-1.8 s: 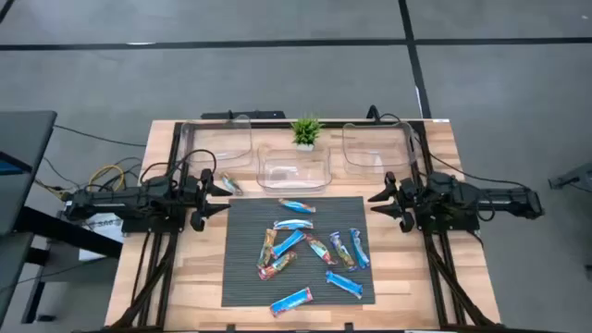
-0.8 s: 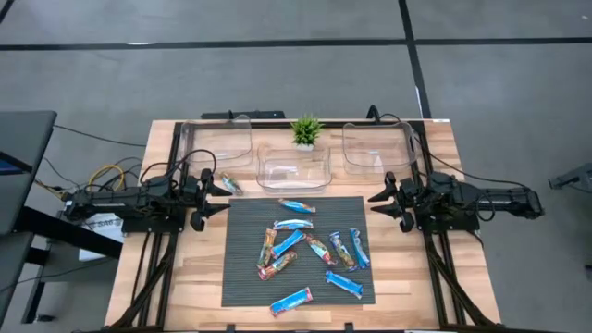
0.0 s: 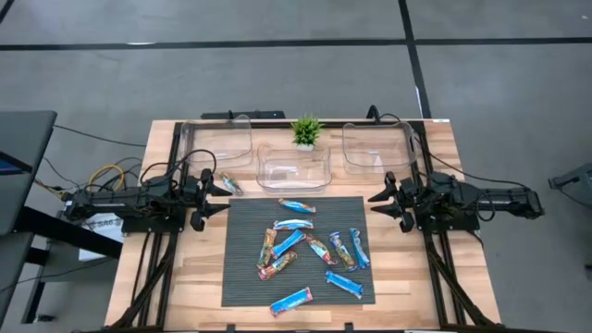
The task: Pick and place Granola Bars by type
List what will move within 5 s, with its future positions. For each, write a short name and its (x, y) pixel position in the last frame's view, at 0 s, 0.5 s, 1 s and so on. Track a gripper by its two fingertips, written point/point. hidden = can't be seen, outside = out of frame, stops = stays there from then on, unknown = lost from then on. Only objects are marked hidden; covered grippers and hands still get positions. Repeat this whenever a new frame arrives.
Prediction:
multicolored granola bar: (231, 184) (231, 184) (231, 184) (231, 184) hidden (231, 184) (231, 184) (231, 184) (235, 182) (234, 164) (225, 143)
robot's left gripper: (233, 196)/(231, 206) (233, 196)/(231, 199) (230, 177)/(228, 178) (237, 183)/(241, 183) (230, 188)/(237, 187) (223, 181)/(231, 180) (221, 184)/(233, 182) (224, 185)/(231, 184) (233, 185)/(234, 185) (235, 148)/(236, 148) (217, 137)/(218, 137)
robot's right gripper: (370, 209)/(368, 202) (370, 209)/(368, 202) (370, 209)/(368, 202) (380, 194)/(376, 189) (380, 176)/(376, 174) (352, 180)/(354, 175) (348, 180)/(350, 174) (348, 180)/(350, 175) (348, 180)/(350, 174) (346, 178)/(349, 173) (351, 158)/(356, 153)

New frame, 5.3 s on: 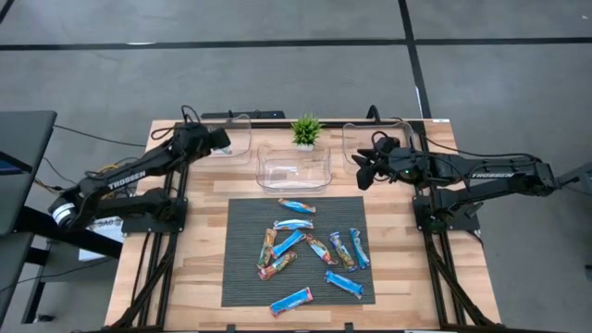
brown granola bar: (267, 248) (267, 248) (267, 248) (267, 248) (267, 248) (267, 248) (254, 218) (242, 188) (235, 172) hidden hidden
robot's left gripper: (216, 138)/(219, 137) (233, 133)/(239, 132) (248, 179)/(253, 182) (260, 230)/(266, 234) (263, 241)/(270, 245) (268, 245)/(274, 249) (272, 247)/(274, 248) (257, 194)/(259, 194) (217, 138)/(218, 138) (208, 122)/(217, 123) (249, 155)/(254, 159)
robot's right gripper: (352, 156)/(357, 151) (352, 156)/(357, 151) (352, 157)/(357, 152) (353, 160)/(358, 155) (353, 162)/(358, 157) (353, 162)/(358, 157) (353, 162)/(358, 157) (342, 167)/(345, 161) (345, 156)/(349, 149) stops

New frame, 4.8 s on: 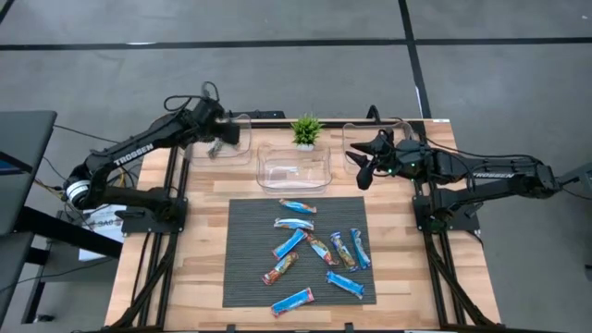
robot's left gripper: (222, 131)/(230, 132) (275, 189)/(276, 196) (296, 200)/(295, 208) (297, 204)/(295, 211) (294, 204)/(294, 207) (294, 206)/(294, 207) (294, 205)/(294, 210) (296, 198)/(296, 206) (292, 198)/(294, 206) (293, 204)/(294, 211) (292, 197)/(293, 205)
robot's right gripper: (346, 152)/(350, 145) (346, 156)/(350, 149) (346, 176)/(348, 169) (350, 183)/(352, 176) stops

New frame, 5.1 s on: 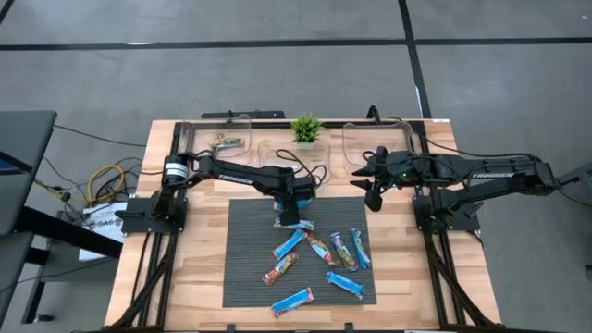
blue granola bar: (292, 204) hidden hidden hidden hidden (295, 170) hidden hidden hidden (231, 146) (231, 146)
robot's left gripper: (292, 197)/(292, 205) (295, 204)/(295, 212) (288, 201)/(289, 209) (285, 201)/(286, 207) (289, 200)/(290, 202) (278, 163)/(279, 164) (226, 130)/(227, 131) (215, 128)/(218, 131) (225, 132)/(230, 138) (271, 196)/(270, 203) (291, 219)/(290, 227)

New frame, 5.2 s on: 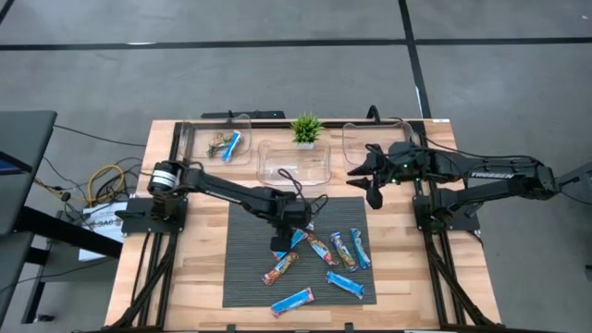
blue and white granola bar: (294, 224) hidden hidden hidden (292, 216) (292, 212) (291, 208) hidden hidden hidden (225, 145)
robot's left gripper: (292, 223)/(291, 232) (294, 210)/(293, 221) (293, 210)/(293, 221) (296, 208)/(295, 219) (294, 211)/(294, 221) (293, 214)/(293, 217) (293, 203)/(293, 205) (259, 154)/(260, 155) (207, 137)/(208, 138) (208, 132)/(211, 134) (217, 130)/(224, 135)
robot's right gripper: (346, 183)/(347, 176) (350, 195)/(349, 188) (349, 195)/(349, 188) (349, 193)/(349, 186) (349, 192)/(349, 186) (349, 192)/(349, 185) (346, 190)/(346, 183) (341, 178)/(341, 170) (341, 168)/(342, 161) stops

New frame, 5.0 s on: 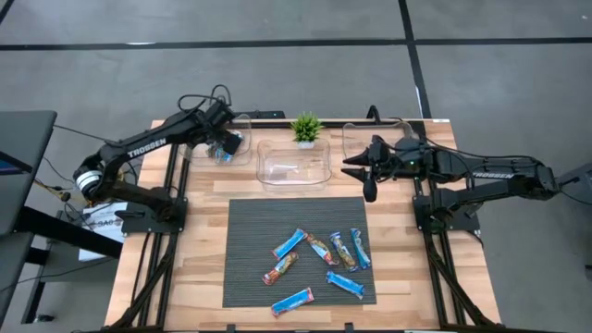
blue granola bar: (360, 248) (360, 248) (360, 248) (360, 248) (358, 246) (351, 236) (345, 226) (359, 183) (376, 142) hidden (381, 149)
robot's left gripper: (217, 130)/(224, 135) (254, 153)/(257, 158) (267, 193)/(266, 199) (257, 220)/(254, 226) (255, 224)/(252, 231) (255, 224)/(252, 231) (258, 222)/(255, 228) (268, 189)/(268, 196) (268, 178)/(270, 185) (268, 179)/(269, 186) (266, 196)/(266, 203)
robot's right gripper: (341, 169)/(343, 162) (349, 177)/(351, 170) (357, 216)/(362, 211) (355, 237)/(361, 233) (355, 247)/(361, 243) (356, 248)/(359, 246) (344, 235)/(345, 234) (356, 166)/(356, 166) (375, 136)/(375, 136) (357, 146)/(364, 143) (344, 207)/(350, 202)

